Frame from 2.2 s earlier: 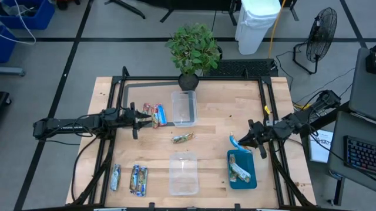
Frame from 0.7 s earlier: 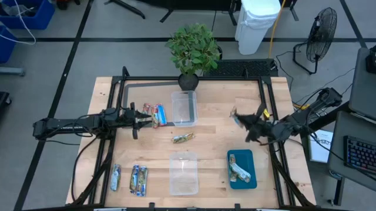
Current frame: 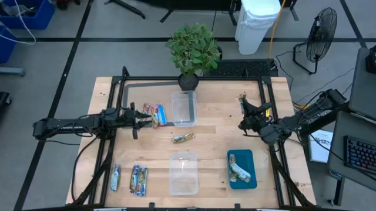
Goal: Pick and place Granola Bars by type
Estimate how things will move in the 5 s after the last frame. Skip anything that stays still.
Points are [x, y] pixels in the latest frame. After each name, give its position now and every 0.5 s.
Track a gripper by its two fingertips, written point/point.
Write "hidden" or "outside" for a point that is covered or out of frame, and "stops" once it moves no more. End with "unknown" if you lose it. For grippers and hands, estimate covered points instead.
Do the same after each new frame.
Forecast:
light blue granola bar: [243, 104] [232, 118] [238, 144] [241, 161] [244, 163] [246, 164] stops
robot's right gripper: [243, 101]/[243, 101] [233, 115]/[233, 115] [238, 147]/[238, 147] [241, 166]/[241, 166] [242, 163]/[242, 162] [235, 164]/[235, 159] [216, 134]/[217, 128] [202, 129]/[202, 123] [193, 134]/[193, 128] stops

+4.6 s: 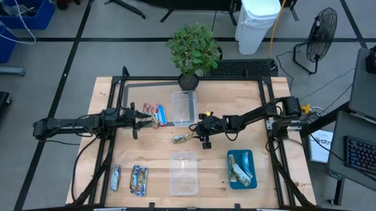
green and gold granola bar: [183, 138] [183, 138] [183, 139] [183, 139] [184, 138] [187, 135] [204, 146] [219, 158] [232, 172] [241, 181] [244, 183]
robot's right gripper: [190, 136]/[190, 131] [191, 134]/[190, 129] [192, 135]/[191, 130] [192, 135]/[191, 132] [191, 134]/[191, 134] [193, 133]/[193, 133] [205, 140]/[205, 140] [221, 154]/[221, 154] [237, 169]/[237, 169] [248, 179]/[248, 179] [250, 182]/[250, 182]

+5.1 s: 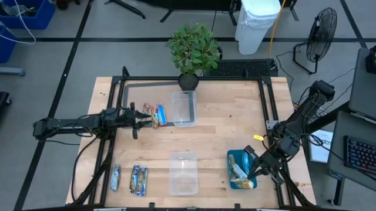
green and gold granola bar: [244, 183] [247, 183] [249, 183] [251, 183] [249, 170] [248, 157] [246, 144] [239, 152] [243, 157] [244, 159] [242, 162]
robot's right gripper: [248, 180]/[248, 180] [234, 147]/[234, 147] [237, 129]/[237, 129] [254, 175]/[254, 175] [255, 156]/[255, 156] [254, 130]/[254, 130] [254, 135]/[254, 135] [247, 147]/[247, 147] [249, 154]/[249, 154] [248, 154]/[248, 154] [248, 154]/[246, 152]

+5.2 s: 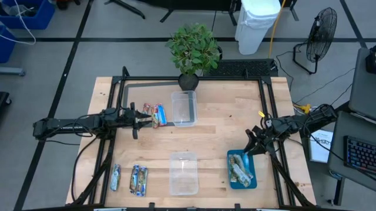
robot's left gripper: [152, 117]/[152, 121] [152, 117]/[152, 121] [152, 117]/[152, 121] [152, 116]/[152, 121] [152, 117]/[152, 121] [152, 117]/[152, 121] [152, 117]/[152, 121] [152, 117]/[152, 121] [152, 116]/[152, 120] [144, 103]/[147, 107] [134, 101]/[141, 104]
robot's right gripper: [248, 154]/[245, 152] [250, 148]/[246, 143] [240, 124]/[239, 119] [238, 120]/[237, 117] [238, 120]/[238, 118] stops

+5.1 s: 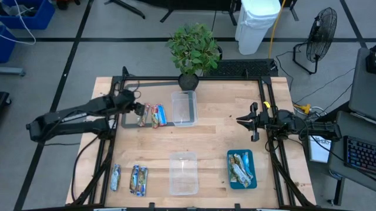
red patterned granola bar: [144, 115] [144, 115] [144, 115] [144, 115] [146, 111] [153, 102] [167, 102] [176, 104] [176, 104] [177, 103] [181, 108]
robot's left gripper: [135, 103]/[142, 106] [137, 112]/[145, 114] [140, 113]/[147, 116] [142, 114]/[145, 115] [144, 113]/[144, 113] [154, 103]/[154, 103] [168, 103]/[168, 103] [177, 105]/[177, 106] [178, 104]/[178, 104] stops

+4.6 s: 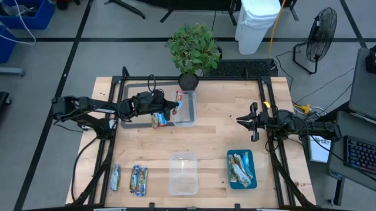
red patterned granola bar: [177, 103] [182, 110] stops
robot's left gripper: [178, 103]/[178, 104] [177, 101]/[179, 104] [175, 103]/[176, 107] [155, 107]/[158, 109] [154, 108]/[158, 110] [154, 106]/[158, 107] [155, 106]/[159, 107] [155, 105]/[159, 107] [157, 106]/[161, 108] stops

